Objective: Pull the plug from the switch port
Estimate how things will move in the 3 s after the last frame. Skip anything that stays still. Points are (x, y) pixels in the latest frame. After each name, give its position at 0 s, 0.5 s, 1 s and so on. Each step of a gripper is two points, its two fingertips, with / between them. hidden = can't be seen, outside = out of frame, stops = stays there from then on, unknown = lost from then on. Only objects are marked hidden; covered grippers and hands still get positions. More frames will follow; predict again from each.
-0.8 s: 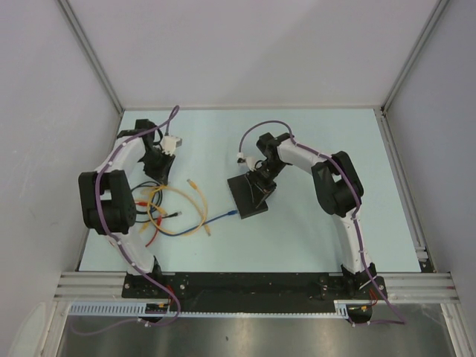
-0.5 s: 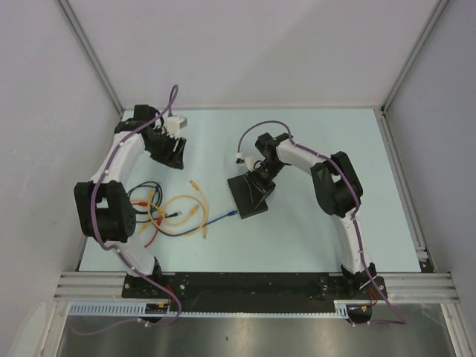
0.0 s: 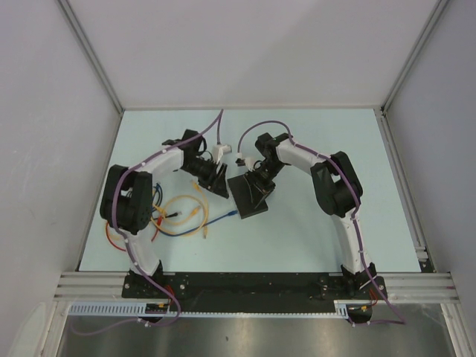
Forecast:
blue ethernet cable: (183, 221) (183, 221) (183, 221) (182, 222) (176, 222) (167, 215) (167, 213)
yellow ethernet cable: (170, 215) (162, 216) (162, 217) (162, 218) (159, 220) (152, 218) (148, 212)
short yellow ethernet cable: (203, 208) (203, 208) (203, 208) (204, 210) (200, 215) (193, 210) (187, 201)
red ethernet cable: (133, 226) (132, 227) (132, 227) (131, 227) (128, 227) (120, 227) (115, 225)
black ethernet cable: (148, 202) (146, 204) (146, 204) (146, 204) (144, 204) (141, 202) (137, 200)
robot's left gripper: (223, 193)/(228, 196) (231, 209)/(234, 210) (234, 210)/(236, 211) (237, 212)/(237, 212) (224, 215)/(224, 215) (190, 182)/(190, 182) (173, 144)/(191, 150)
robot's right gripper: (253, 208)/(254, 207) (254, 208)/(255, 207) (255, 207)/(256, 207) (255, 208)/(257, 208) (255, 208)/(256, 208) (261, 182)/(264, 180) (307, 134)/(316, 134)

